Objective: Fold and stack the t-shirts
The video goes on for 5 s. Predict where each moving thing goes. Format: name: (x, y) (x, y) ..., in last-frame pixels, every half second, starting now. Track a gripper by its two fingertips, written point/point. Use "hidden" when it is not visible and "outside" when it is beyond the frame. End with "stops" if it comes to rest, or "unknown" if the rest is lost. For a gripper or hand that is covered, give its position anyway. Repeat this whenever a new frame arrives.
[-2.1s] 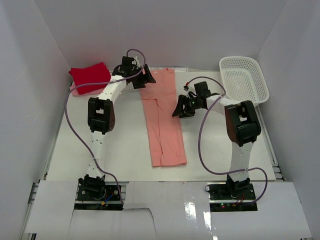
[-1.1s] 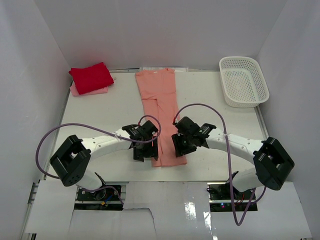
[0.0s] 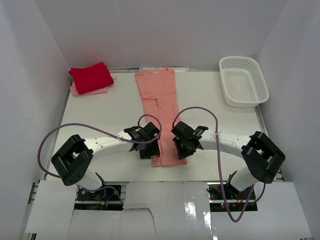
salmon pink t-shirt: (162, 117) (162, 117) (162, 117) (162, 118) (162, 119) (162, 121) (162, 123) stops
robot's left gripper: (151, 157)/(159, 155) (153, 158)/(158, 157) (155, 158)/(155, 158) (152, 160)/(152, 160) (152, 160)/(152, 160) (150, 166)/(150, 165) (152, 166)/(152, 166) (147, 167)/(153, 163) (148, 169)/(155, 165) (153, 170)/(153, 170) (151, 168)/(151, 168)
robot's right gripper: (180, 158)/(182, 157) (180, 157)/(182, 157) (181, 157)/(181, 157) (185, 158)/(185, 158) (183, 161)/(188, 160) (183, 163)/(189, 163) (180, 166)/(183, 167) stops

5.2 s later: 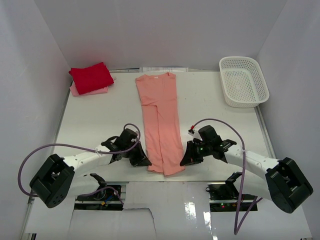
salmon pink t-shirt: (161, 124) (160, 118) (157, 110) (156, 106) (156, 104) (155, 103) (155, 103) (155, 102) stops
robot's left gripper: (151, 164)/(151, 164) (147, 154)/(147, 154) (143, 134)/(143, 134) (141, 120)/(141, 120) (142, 113)/(142, 113) (143, 107)/(143, 107) (144, 107)/(144, 107) (144, 102)/(144, 102) (145, 101)/(145, 101) (145, 99)/(145, 99) (143, 99)/(147, 94)
robot's right gripper: (181, 164)/(181, 164) (177, 155)/(177, 155) (174, 140)/(174, 140) (170, 126)/(170, 126) (168, 118)/(168, 118) (167, 109)/(167, 109) (167, 109)/(167, 109) (168, 103)/(168, 103) (168, 104)/(168, 104) (167, 101)/(167, 101) (167, 100)/(171, 101)

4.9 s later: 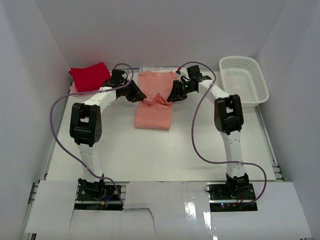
robot's left gripper: (144, 99)/(146, 97) (142, 96)/(147, 91) (140, 106)/(145, 102) (154, 117)/(156, 115) (158, 121)/(158, 121) (157, 124)/(157, 124) (160, 127)/(160, 127) (156, 119)/(160, 116) (134, 117)/(143, 111) (134, 128)/(142, 120) (132, 128)/(139, 119)
robot's right gripper: (167, 101)/(169, 101) (168, 99)/(173, 101) (157, 99)/(161, 99) (149, 107)/(149, 107) (151, 106)/(151, 106) (156, 95)/(156, 96) (162, 81)/(164, 82) (169, 90)/(174, 92) (174, 129)/(182, 133) (168, 125)/(175, 131) (164, 117)/(171, 124)

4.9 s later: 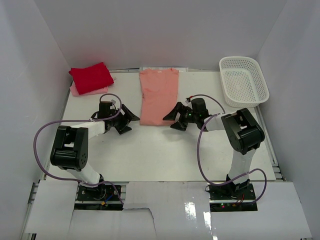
salmon pink t-shirt: (159, 97) (159, 96) (159, 96) (159, 96) (159, 96) (159, 95) (159, 96) (160, 101) (160, 118) (161, 134) (160, 130)
robot's left gripper: (132, 128)/(139, 119) (133, 126)/(140, 117) (133, 125)/(140, 116) (135, 124)/(142, 115) (138, 123)/(144, 114) (139, 123)/(145, 116) (145, 121)/(146, 120) (145, 123)/(145, 123) (143, 145)/(143, 145) (142, 159)/(142, 159) (142, 141)/(142, 141)
robot's right gripper: (164, 119)/(171, 126) (166, 117)/(172, 122) (168, 116)/(175, 123) (170, 117)/(174, 121) (172, 119)/(172, 119) (172, 119)/(172, 119) (172, 118)/(172, 119) (174, 122)/(174, 122) (178, 153)/(178, 153) (182, 162)/(182, 162) (178, 148)/(178, 148)

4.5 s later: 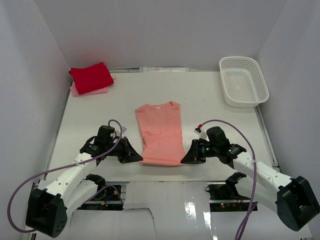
salmon pink t-shirt: (161, 134) (160, 130) (160, 125) (160, 121) (159, 118) (159, 116) (159, 114) (159, 113) (160, 110) (161, 107) (161, 107)
robot's left gripper: (142, 159)/(142, 159) (142, 141)/(142, 141) (140, 127)/(140, 127) (141, 118)/(141, 118) (140, 109)/(140, 109) (140, 101)/(140, 101) (141, 98)/(141, 98) (142, 97)/(142, 97) (143, 94)/(143, 94) (140, 94)/(146, 85) (144, 89)/(151, 82)
robot's right gripper: (182, 162)/(182, 162) (178, 148)/(178, 148) (176, 132)/(176, 132) (175, 121)/(175, 121) (172, 112)/(172, 112) (171, 105)/(171, 105) (172, 102)/(172, 102) (172, 101)/(172, 101) (172, 98)/(172, 98) (171, 90)/(176, 93) (168, 87)/(175, 90)

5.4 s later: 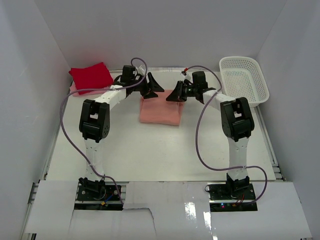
robot's left gripper: (158, 96)/(164, 91) (155, 116)/(161, 111) (154, 112)/(160, 106) (155, 119)/(160, 113) (155, 120)/(160, 114) (154, 121)/(160, 115) (153, 117)/(159, 111) (154, 121)/(160, 115) (153, 129)/(158, 122) (145, 112)/(151, 105) (150, 104)/(155, 98)
robot's right gripper: (167, 99)/(167, 99) (170, 115)/(170, 115) (171, 109)/(171, 110) (168, 126)/(169, 126) (170, 127)/(170, 127) (160, 121)/(161, 122) (161, 126)/(161, 127) (164, 105)/(164, 105) (163, 106)/(164, 107) (164, 110)/(165, 110) (164, 98)/(165, 98)

